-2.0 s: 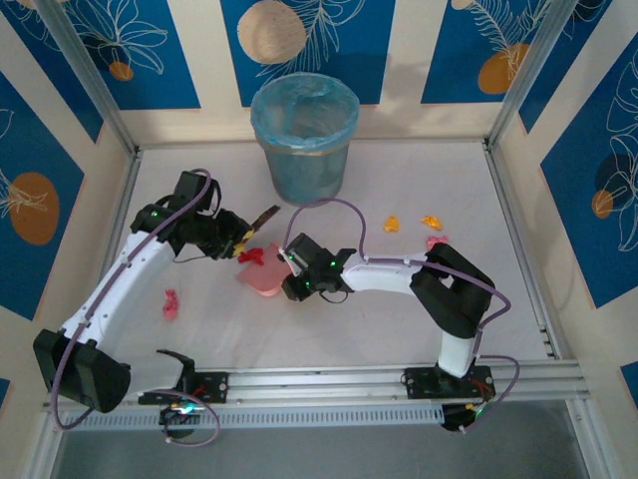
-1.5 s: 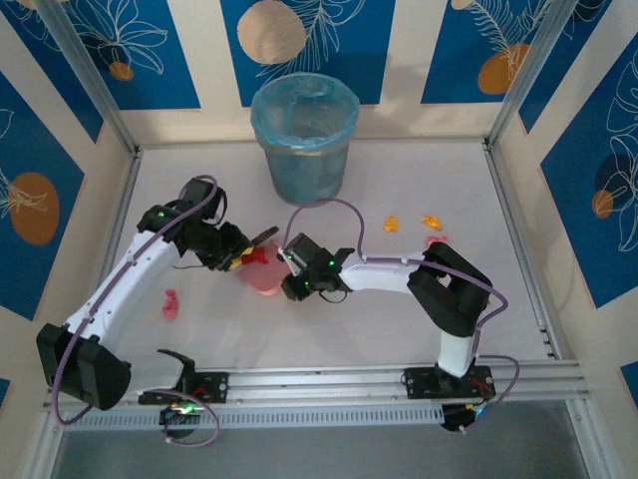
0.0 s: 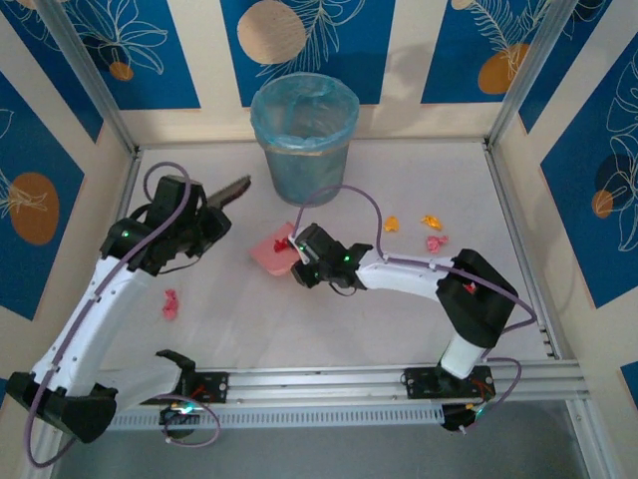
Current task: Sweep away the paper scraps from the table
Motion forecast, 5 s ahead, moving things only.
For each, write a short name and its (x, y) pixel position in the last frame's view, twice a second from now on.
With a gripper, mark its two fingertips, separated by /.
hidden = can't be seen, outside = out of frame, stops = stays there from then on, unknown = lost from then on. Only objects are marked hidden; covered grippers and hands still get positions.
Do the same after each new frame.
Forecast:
dark brown hand brush: (223, 199) (204, 209) (213, 216) (220, 222) (224, 225) (225, 225) (226, 225) (218, 226) (203, 227) (173, 245) (163, 285)
pink dustpan: (279, 252) (262, 204) (273, 153) (284, 110) (295, 100) (298, 97) (300, 96) (291, 131) (273, 194) (258, 286) (250, 307)
red paper scrap: (282, 244) (266, 196) (281, 152) (296, 114) (303, 102) hidden hidden hidden hidden hidden hidden
robot's left gripper: (216, 231)/(224, 224) (199, 241)/(207, 234) (205, 249)/(212, 241) (214, 252)/(221, 244) (217, 254)/(224, 245) (217, 254)/(224, 245) (219, 252)/(226, 245) (221, 248)/(228, 240) (198, 254)/(206, 246) (164, 271)/(174, 263) (159, 308)/(167, 298)
robot's right gripper: (298, 270)/(305, 265) (284, 227)/(292, 221) (286, 168)/(294, 163) (302, 135)/(310, 136) (308, 115)/(312, 122) (312, 106)/(314, 116) (312, 103)/(313, 114) (311, 111)/(315, 118) (301, 214)/(306, 210) (290, 296)/(293, 287) (280, 312)/(281, 303)

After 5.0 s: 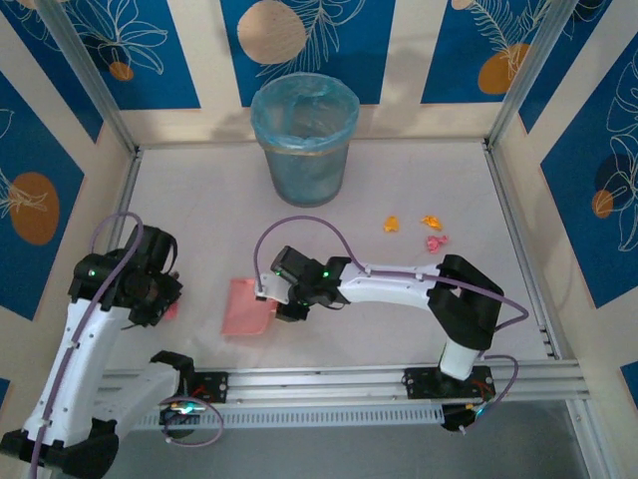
dark brown hand brush: (163, 285) (177, 300) (190, 285) (218, 264) (244, 257) (259, 252) (258, 251) (252, 251) (250, 250) (263, 240) (250, 211)
pink dustpan: (250, 307) (244, 310) (243, 308) (253, 282) (267, 269) (278, 259) (284, 255) (288, 252) (290, 250) (286, 254) (285, 253)
long pink paper scrap: (170, 304) hidden hidden (225, 266) (256, 258) (271, 255) (273, 253) (271, 252) (271, 251) (275, 250) (275, 247)
robot's left gripper: (159, 309)/(167, 299) (175, 318)/(182, 308) (194, 309)/(199, 299) (224, 293)/(229, 284) (246, 287)/(252, 278) (255, 285)/(262, 277) (247, 286)/(256, 280) (236, 284)/(245, 279) (239, 283)/(249, 278) (250, 278)/(259, 273) (242, 256)/(251, 252)
robot's right gripper: (280, 312)/(281, 303) (273, 314)/(274, 305) (273, 313)/(276, 304) (282, 294)/(286, 287) (290, 280)/(296, 275) (299, 274)/(305, 269) (304, 270)/(310, 265) (306, 268)/(313, 264) (307, 268)/(313, 264) (304, 270)/(311, 265) (307, 274)/(314, 268)

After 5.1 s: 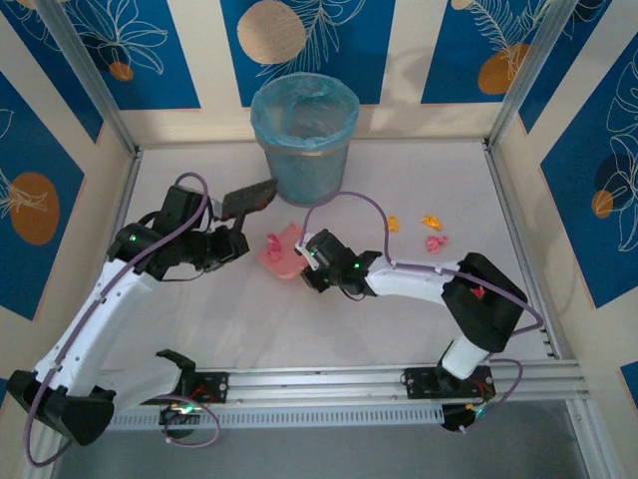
dark brown hand brush: (246, 204) (209, 197) (201, 207) (208, 214) (209, 212) (209, 207) (209, 200) (208, 193) (249, 154) (300, 112) (380, 155)
pink dustpan: (285, 252) (289, 222) (294, 171) (297, 121) (299, 103) (313, 103) (334, 103) (355, 104) (384, 178) (405, 251) (416, 280)
long pink paper scrap: (274, 246) (274, 225) (281, 184) (294, 128) hidden hidden hidden hidden hidden hidden hidden
robot's left gripper: (238, 253)/(247, 249) (204, 246)/(213, 240) (205, 261)/(214, 254) (213, 262)/(221, 255) (211, 262)/(220, 255) (211, 265)/(219, 259) (210, 262)/(219, 256) (209, 250)/(218, 246) (224, 218)/(234, 216) (284, 176)/(292, 174) (348, 205)/(357, 205)
robot's right gripper: (308, 273)/(314, 267) (311, 253)/(318, 247) (317, 200)/(325, 194) (313, 148)/(322, 145) (310, 120)/(315, 126) (307, 111)/(309, 121) (309, 106)/(311, 116) (358, 128)/(363, 135) (393, 220)/(402, 223) (407, 275)/(417, 277) (415, 303)/(424, 306)

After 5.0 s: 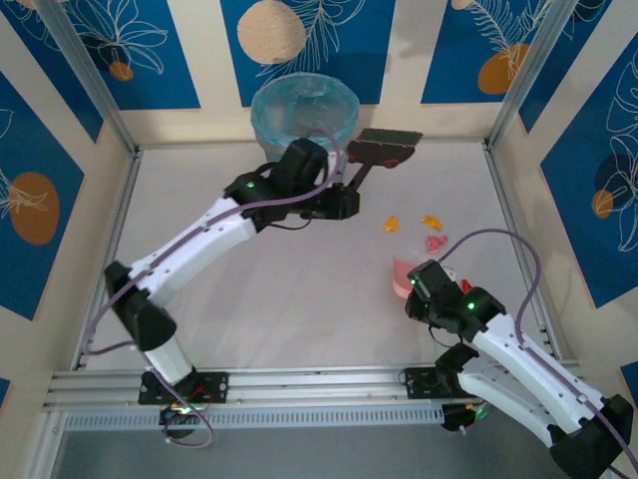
dark brown hand brush: (380, 155) (382, 176) (385, 197) (388, 219) (384, 230) (380, 242) (379, 244) (370, 230) (346, 195) (317, 153) (224, 123)
pink dustpan: (416, 280) (409, 278) (402, 276) (396, 273) (396, 273) (397, 272) (395, 268) (393, 263) (384, 232) (370, 185) (317, 134)
round yellow paper scrap: (391, 225) (391, 225) (391, 225) (391, 226) (387, 237) (383, 249) (383, 253) (385, 248) (380, 228) (371, 198) (325, 147)
robot's left gripper: (349, 205)/(358, 205) (370, 216)/(380, 216) (364, 238)/(373, 236) (364, 242)/(373, 241) (358, 254)/(367, 253) (350, 266)/(359, 265) (347, 268)/(356, 268) (339, 255)/(349, 255) (318, 241)/(328, 242) (283, 210)/(294, 210) (211, 197)/(223, 195)
robot's right gripper: (414, 303)/(423, 306) (396, 301)/(406, 303) (390, 299)/(398, 301) (389, 296)/(398, 299) (392, 295)/(400, 298) (390, 294)/(398, 297) (388, 292)/(396, 294) (388, 286)/(397, 288) (386, 263)/(395, 263) (374, 221)/(384, 219) (322, 170)/(332, 167)

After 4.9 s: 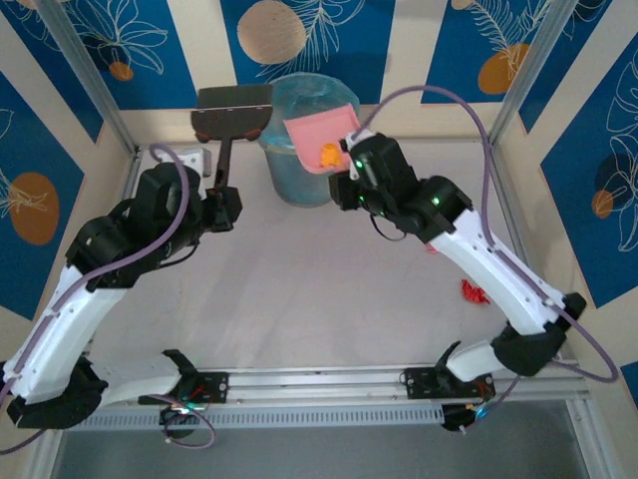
dark brown hand brush: (231, 122) (194, 126) (196, 127) (199, 124) (221, 121) (297, 121) (369, 131) (412, 179) (429, 208) (436, 217) (425, 226)
pink dustpan: (324, 141) (290, 105) (282, 113) (290, 109) (312, 116) (365, 196) (407, 264) (406, 282) (404, 286) (404, 288) (412, 287)
round yellow paper scrap: (330, 155) (304, 119) hidden hidden hidden hidden hidden hidden hidden hidden hidden
robot's left gripper: (223, 196)/(235, 194) (197, 202)/(209, 200) (200, 203)/(212, 200) (202, 198)/(214, 195) (213, 190)/(225, 187) (275, 175)/(286, 173) (352, 180)/(361, 179) (389, 217)/(397, 216) (404, 239)/(412, 238) (410, 250)/(418, 250) (394, 255)/(402, 257)
robot's right gripper: (336, 181)/(347, 178) (296, 138)/(304, 141) (285, 127)/(290, 137) (288, 115)/(290, 126) (314, 115)/(318, 126) (395, 206)/(402, 214) (402, 287)/(411, 292) (403, 303)/(412, 307) (402, 309)/(411, 311) (403, 312)/(413, 313) (408, 309)/(417, 312)

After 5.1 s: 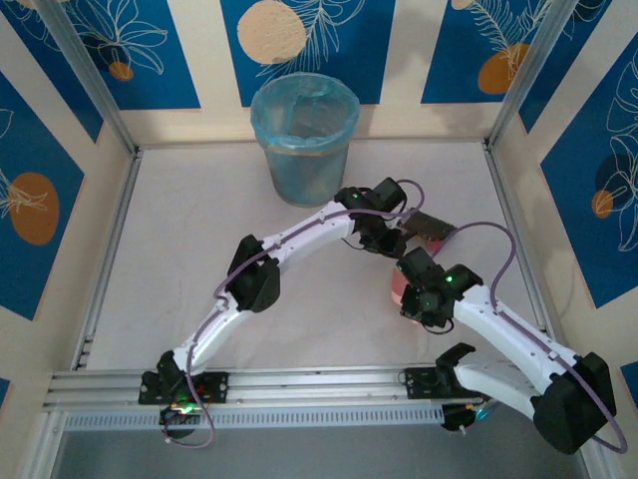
dark brown hand brush: (423, 228) (415, 235) (405, 239) (368, 242) (331, 245) (308, 244) (297, 241) (300, 218) (319, 171) (335, 136) (332, 155)
pink dustpan: (414, 286) (412, 284) (409, 279) (382, 273) (356, 266) (337, 263) (329, 252) (329, 232) (344, 209) (364, 192) (380, 200)
long yellow paper scrap: hidden hidden hidden hidden (345, 259) (324, 258) (317, 251) (321, 232) (341, 208) (364, 191) (383, 200)
round pink paper scrap: (435, 245) (432, 250) (431, 252) (392, 258) (354, 263) (335, 261) (327, 253) (331, 241) (348, 222) (368, 206) (383, 213)
bin with blue liner: (305, 138) (305, 138) (305, 138) (305, 138) (305, 138) (305, 138) (305, 138) (305, 138) (313, 136) (320, 135) (318, 138)
robot's left gripper: (391, 255)/(399, 258) (381, 260)/(390, 262) (369, 265)/(377, 268) (342, 272)/(350, 276) (301, 274)/(310, 277) (275, 273)/(284, 275) (260, 276)/(270, 277) (267, 262)/(277, 263) (289, 211)/(298, 211) (306, 196)/(314, 195) (284, 208)/(291, 209)
robot's right gripper: (410, 311)/(420, 314) (408, 308)/(417, 311) (406, 304)/(415, 308) (395, 296)/(404, 298) (362, 289)/(371, 289) (345, 284)/(353, 282) (339, 279)/(347, 276) (342, 264)/(350, 260) (357, 233)/(366, 231) (375, 228)/(384, 226) (388, 233)/(397, 233)

